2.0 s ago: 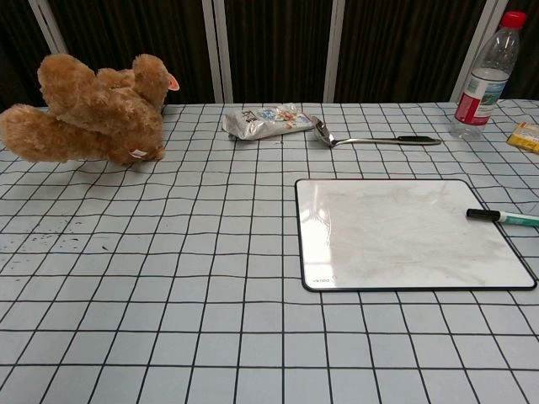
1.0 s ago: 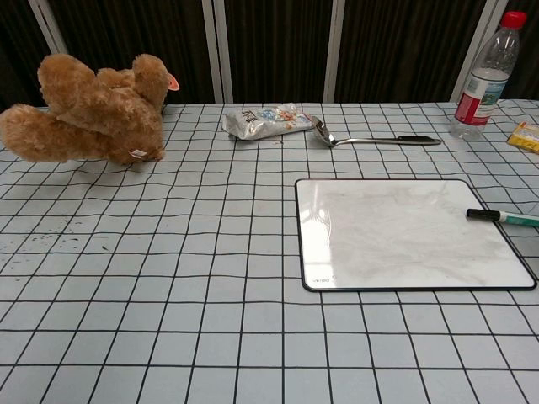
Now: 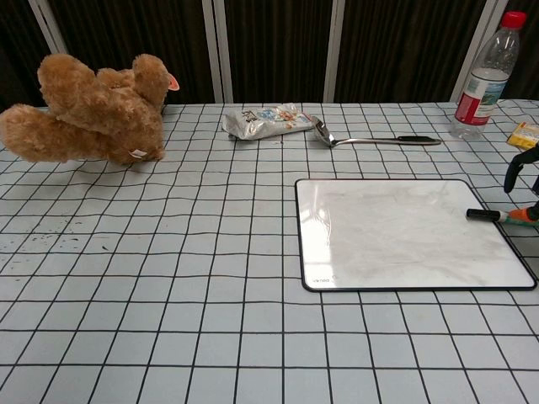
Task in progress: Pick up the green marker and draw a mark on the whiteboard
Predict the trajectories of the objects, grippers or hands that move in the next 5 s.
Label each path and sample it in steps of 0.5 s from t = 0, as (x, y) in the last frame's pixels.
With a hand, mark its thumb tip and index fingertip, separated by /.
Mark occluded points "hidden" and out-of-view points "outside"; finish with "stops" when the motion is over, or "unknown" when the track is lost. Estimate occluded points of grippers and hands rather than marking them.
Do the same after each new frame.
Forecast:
green marker with black cap: (512, 219) (512, 219) (512, 219) (512, 219) (511, 215) (508, 207) (488, 128) (499, 69) (484, 104) (469, 120) (455, 139)
right robot hand: (510, 214)/(507, 190) (514, 222)/(513, 202) (525, 225)/(525, 208) (534, 227)/(533, 212) (536, 225)/(535, 211) (536, 216)/(533, 204) (501, 148)/(503, 136) (492, 98)/(498, 91) (475, 132)/(483, 127) (461, 148)/(468, 141) (448, 166)/(455, 158)

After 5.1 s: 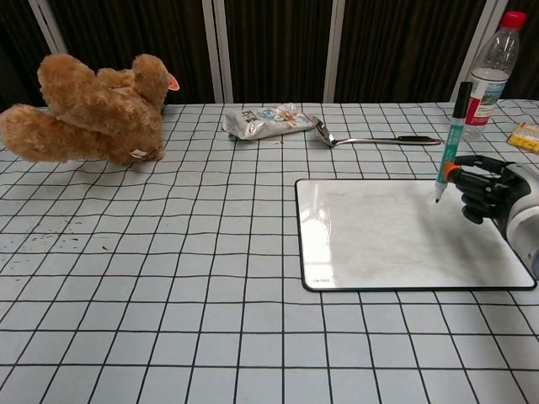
green marker with black cap: (452, 142) (447, 151) (446, 157) (437, 161) (415, 164) (383, 150) (370, 136) (384, 150) (392, 159) (397, 163) (402, 165)
right robot hand: (446, 170)/(452, 161) (443, 178)/(449, 168) (443, 183)/(449, 173) (436, 187)/(442, 176) (418, 189)/(423, 178) (386, 175)/(391, 164) (374, 162)/(378, 149) (389, 176)/(393, 163) (398, 185)/(402, 173) (403, 189)/(407, 177) (408, 191)/(411, 178)

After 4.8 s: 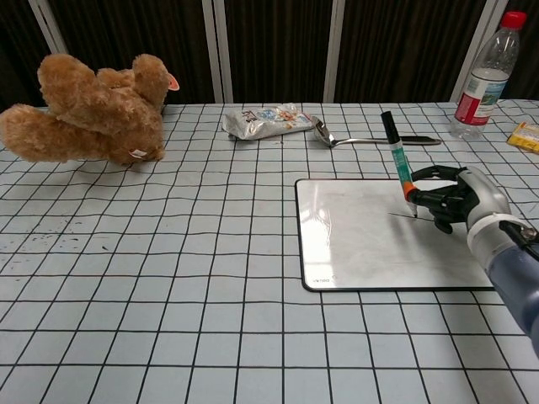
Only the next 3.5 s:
green marker with black cap: (401, 164) (399, 168) (383, 173) (376, 148) (415, 129) (479, 167) (483, 200) (484, 219)
right robot hand: (407, 189)/(410, 178) (405, 193)/(408, 180) (389, 198)/(393, 186) (384, 175)/(387, 161) (427, 151)/(428, 135) (504, 178)/(500, 164) (511, 209)/(507, 196) (516, 205)/(515, 178)

